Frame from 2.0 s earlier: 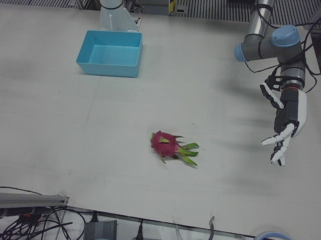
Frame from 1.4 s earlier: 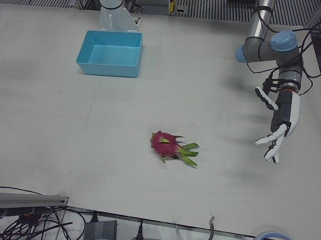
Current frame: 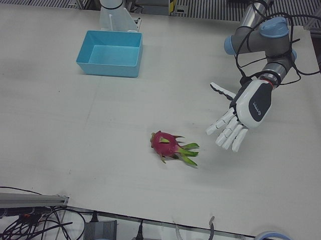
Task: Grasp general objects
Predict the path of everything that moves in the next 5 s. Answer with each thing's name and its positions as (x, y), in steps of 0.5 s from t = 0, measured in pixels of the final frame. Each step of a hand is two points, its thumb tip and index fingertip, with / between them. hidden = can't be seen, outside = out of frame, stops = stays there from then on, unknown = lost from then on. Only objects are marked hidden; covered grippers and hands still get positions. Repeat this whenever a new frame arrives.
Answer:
white five-fingered robot hand: (211, 84)/(207, 133) (185, 95)/(170, 137) (164, 106)/(139, 141) (167, 112)/(142, 146) (170, 119)/(146, 152) (172, 123)/(148, 154) (172, 125)/(149, 156) (171, 128)/(148, 159) (170, 128)/(149, 158) (167, 126)/(153, 155) (164, 124)/(157, 151)

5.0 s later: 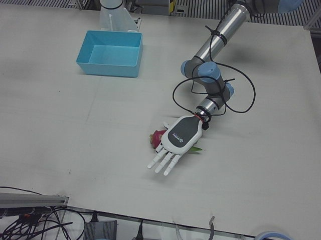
pink dragon fruit with green leaves: (171, 142) (165, 136) (160, 129) (154, 110) (148, 91) (142, 73) (135, 62) (130, 52) (126, 48) (123, 44) (120, 41)
white five-fingered robot hand: (165, 125)/(157, 151) (160, 122)/(150, 146) (156, 119)/(144, 140) (148, 99)/(136, 120) (140, 79)/(127, 99) (133, 61)/(120, 80) (127, 49)/(113, 66) (122, 38)/(107, 54) (120, 34)/(104, 51) (119, 29)/(101, 49) (118, 24)/(98, 46)

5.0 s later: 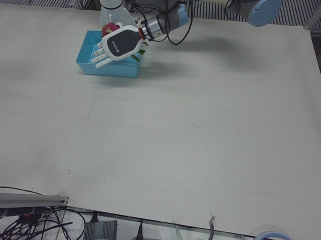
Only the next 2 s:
pink dragon fruit with green leaves: (120, 41) (117, 39) (115, 37) (113, 35) (112, 34)
white five-fingered robot hand: (118, 24)/(98, 47) (112, 18)/(95, 44) (112, 15)/(94, 43) (113, 12)/(93, 42) (113, 10)/(92, 41)

